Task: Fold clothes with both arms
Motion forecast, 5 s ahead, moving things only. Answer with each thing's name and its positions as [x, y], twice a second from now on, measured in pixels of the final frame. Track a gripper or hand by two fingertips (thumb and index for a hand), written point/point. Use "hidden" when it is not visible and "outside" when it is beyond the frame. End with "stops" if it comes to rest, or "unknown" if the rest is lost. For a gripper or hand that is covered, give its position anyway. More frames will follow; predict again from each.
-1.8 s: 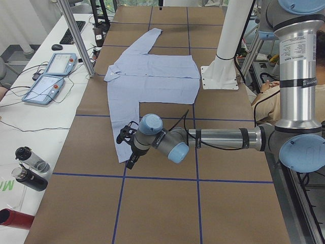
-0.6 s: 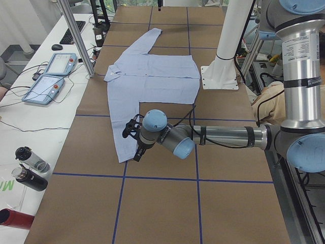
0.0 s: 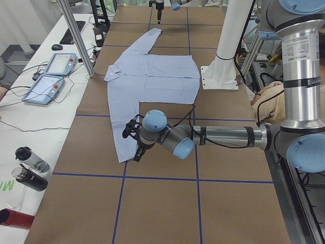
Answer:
robot's right gripper: [159, 24]/[160, 20] [157, 29]/[160, 27] [158, 31]/[161, 28] [158, 31]/[162, 28] [159, 31]/[162, 29] [159, 31]/[162, 29] [159, 31]/[162, 29] [159, 31]/[162, 29] [159, 31]/[162, 29] [161, 30]/[161, 30] [155, 33]/[155, 33]

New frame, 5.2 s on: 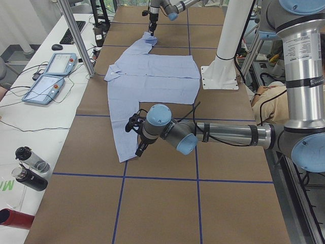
robot's left gripper: [139, 152]/[148, 138] [139, 150]/[148, 136] [139, 150]/[148, 136] [138, 150]/[147, 136] [139, 151]/[148, 137] [132, 148]/[139, 133] [126, 145]/[128, 131] [128, 153]/[128, 139] [132, 157]/[131, 146] [135, 157]/[135, 148] [136, 157]/[136, 150]
robot's right gripper: [150, 38]/[150, 38] [141, 54]/[141, 54] [136, 64]/[136, 64] [137, 72]/[137, 72] [139, 76]/[139, 76] [136, 79]/[141, 77] [138, 75]/[145, 73] [141, 70]/[148, 68] [143, 67]/[150, 66] stops

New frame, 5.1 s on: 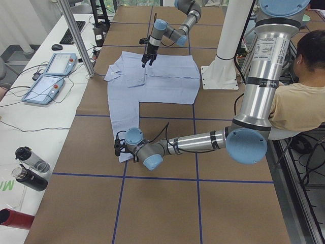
light blue shirt: [147, 87] [148, 85] [148, 83] [150, 80] [151, 78] stops
robot's left gripper: [136, 157]/[136, 150] [136, 150]/[136, 149] [127, 113]/[127, 113] [130, 73]/[130, 72] [140, 54]/[140, 54] [143, 53]/[143, 53] [145, 51]/[145, 48] [144, 51]/[146, 42] [152, 57]/[153, 47] [156, 71]/[157, 61] [155, 83]/[156, 73]
robot's right gripper: [143, 68]/[150, 66] [143, 67]/[150, 65] [141, 61]/[148, 59] [138, 46]/[145, 44] [140, 32]/[146, 30] [143, 29]/[148, 27] [143, 29]/[149, 27] [143, 29]/[149, 27] [150, 38]/[156, 36] [170, 50]/[177, 48] [187, 56]/[193, 53]

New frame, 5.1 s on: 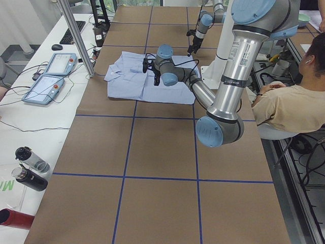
robot's left gripper: [155, 84]/[156, 74] [155, 86]/[155, 76] [155, 86]/[155, 75] [155, 86]/[155, 75] [155, 86]/[156, 76] [165, 92]/[164, 81] [183, 99]/[179, 88] [190, 103]/[186, 95] [191, 106]/[188, 99] [193, 106]/[190, 99] [193, 104]/[191, 100]

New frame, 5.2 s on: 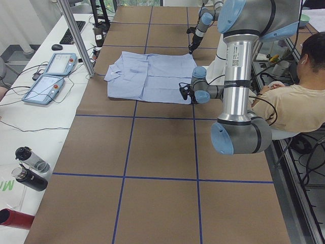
light blue shirt: [151, 78] [152, 77] [151, 77] [148, 77] [145, 77] [141, 77] [138, 77] [136, 77] stops
robot's left gripper: [192, 103]/[192, 102] [195, 100]/[195, 100] [198, 92]/[198, 92] [190, 89]/[189, 88] [167, 83]/[167, 83] [148, 83]/[148, 83] [142, 82]/[142, 81] [131, 84]/[131, 84] [120, 90]/[120, 90] [116, 92]/[116, 92] [114, 95]/[114, 95]
robot's right gripper: [190, 53]/[190, 53] [190, 53]/[190, 53] [191, 49]/[191, 49] [184, 46]/[184, 46] [174, 43]/[174, 43] [161, 39]/[161, 39] [152, 34]/[152, 34] [147, 38]/[147, 38] [139, 43]/[139, 43] [133, 48]/[133, 48] [131, 49]/[131, 49]

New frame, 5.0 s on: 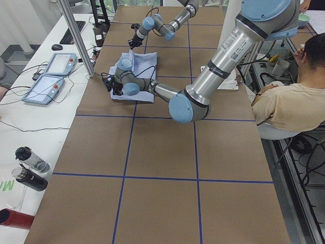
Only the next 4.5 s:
hand on the left: [276, 87]/[279, 86] [274, 88]/[277, 86] [273, 88]/[276, 86] [273, 87]/[275, 85] [272, 87]/[275, 85] [274, 87]/[277, 85] [280, 87]/[285, 85] [284, 87]/[289, 85] stops
hand on the right: [300, 54]/[302, 48] [301, 51]/[304, 45] [300, 51]/[303, 44] [300, 50]/[303, 44] [296, 57]/[296, 52] [290, 69]/[285, 66] outside outside outside outside
robot's left gripper: [114, 95]/[114, 95] [115, 96]/[115, 96] [116, 97]/[115, 97] [115, 97]/[113, 92] [121, 94]/[119, 89] [122, 95]/[120, 90] stops
robot's right gripper: [131, 49]/[131, 49] [130, 50]/[130, 50] [129, 50]/[130, 50] [127, 48]/[131, 48] [139, 46]/[144, 47] [150, 50]/[155, 51] [153, 53]/[158, 53] [153, 54]/[159, 54] [156, 55]/[156, 55] [161, 50]/[161, 50]

